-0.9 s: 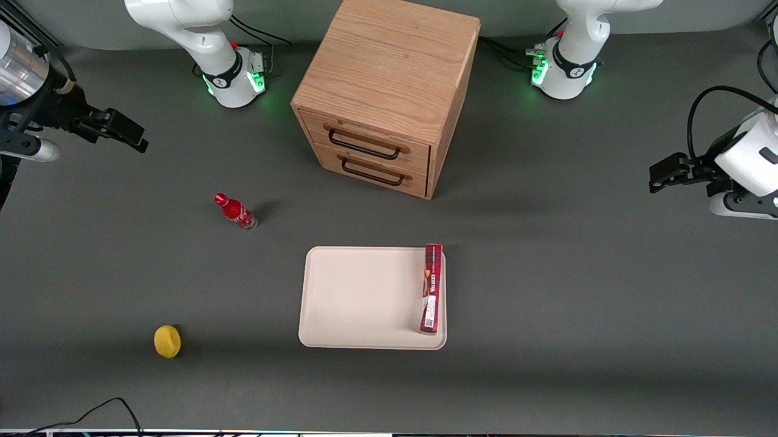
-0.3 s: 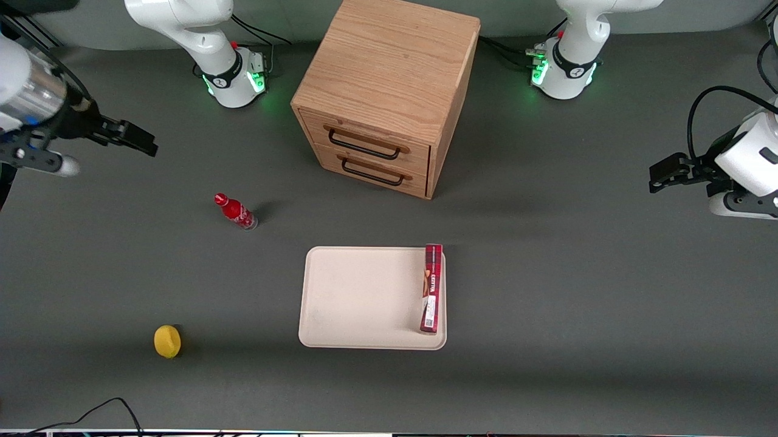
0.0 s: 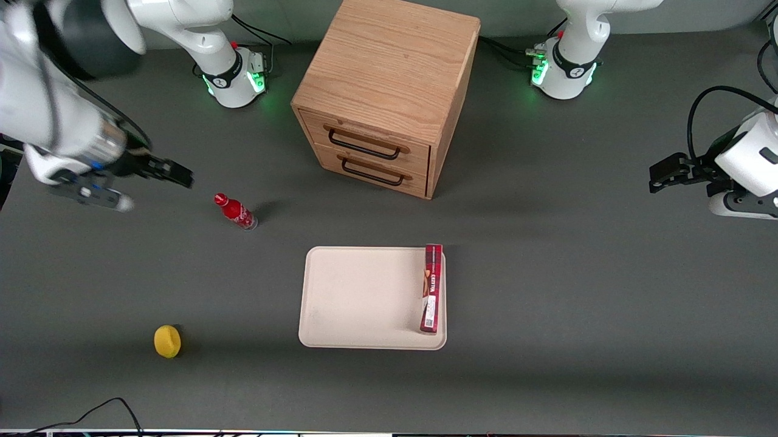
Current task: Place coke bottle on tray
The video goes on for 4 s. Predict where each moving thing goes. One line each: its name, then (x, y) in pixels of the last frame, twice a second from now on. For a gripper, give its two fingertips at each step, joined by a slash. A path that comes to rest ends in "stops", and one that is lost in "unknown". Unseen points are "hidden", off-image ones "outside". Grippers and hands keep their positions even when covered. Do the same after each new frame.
red coke bottle: (237, 212) (237, 212) (237, 212) (234, 212) (218, 207) (231, 205) (295, 269) (311, 299) (311, 314)
left gripper: (190, 185)/(191, 174) (241, 208)/(246, 197) (247, 208)/(252, 198) (237, 204)/(242, 195) (217, 198)/(222, 189) (221, 201)/(225, 193) (283, 277)/(288, 268) (300, 309)/(305, 301) (299, 322)/(304, 314)

